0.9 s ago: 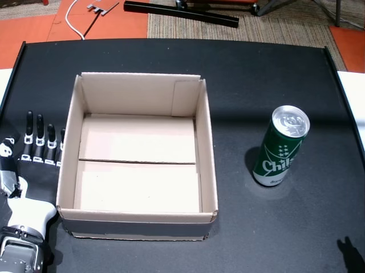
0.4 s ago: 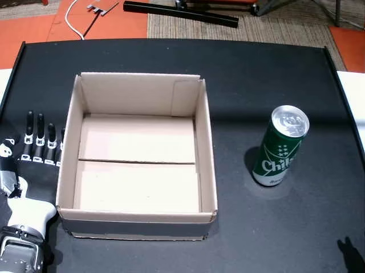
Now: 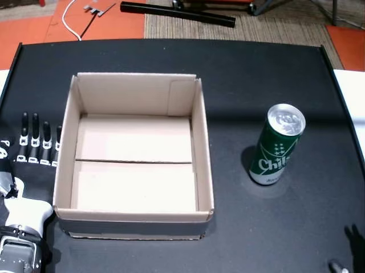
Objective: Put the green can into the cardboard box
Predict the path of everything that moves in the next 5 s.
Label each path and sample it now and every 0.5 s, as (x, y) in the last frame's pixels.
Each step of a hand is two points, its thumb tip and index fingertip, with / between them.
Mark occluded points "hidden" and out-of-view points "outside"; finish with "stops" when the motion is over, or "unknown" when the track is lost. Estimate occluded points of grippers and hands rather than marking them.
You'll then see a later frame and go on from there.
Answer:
green soda can: (277, 144) (283, 147) (282, 146) (277, 144) (273, 144) (268, 144) (265, 141) (269, 130) (273, 118) (242, 69) (212, 20)
left robot hand: (11, 138)/(25, 113) (14, 136)/(28, 111) (13, 136)/(27, 110) (10, 138)/(23, 112) (9, 138)/(22, 112) (9, 138)/(23, 112) (10, 138)/(24, 111) (12, 136)/(26, 110) (14, 135)/(29, 109) (15, 134)/(29, 107) (16, 132)/(30, 106)
right robot hand: (331, 263)/(364, 233) (317, 193)/(356, 140) (313, 184)/(344, 144) (284, 176)/(317, 133) (260, 168)/(292, 126) (240, 160)/(268, 122) (226, 152)/(249, 117) (236, 141)/(251, 113) (246, 131)/(254, 109) (213, 80)/(221, 64) (179, 29)/(187, 18)

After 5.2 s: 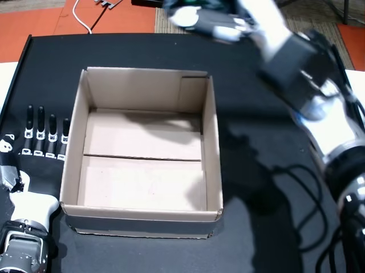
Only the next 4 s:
green soda can: (200, 0) hidden (160, 127) (157, 146) (144, 171) (127, 192) (126, 194) (126, 195) (123, 197)
left robot hand: (17, 132)/(30, 106) (18, 131)/(33, 104) (19, 130)/(33, 101) (18, 130)/(32, 102) (17, 130)/(31, 102) (17, 130)/(32, 102) (19, 129)/(33, 100) (21, 128)/(35, 100) (19, 131)/(32, 104)
right robot hand: (166, 9)/(174, 0) (117, 47)/(124, 37) (146, 156)/(143, 128) (141, 175)/(141, 145) (135, 188)/(130, 153) (128, 183)/(113, 139) (121, 104)/(122, 61) outside outside

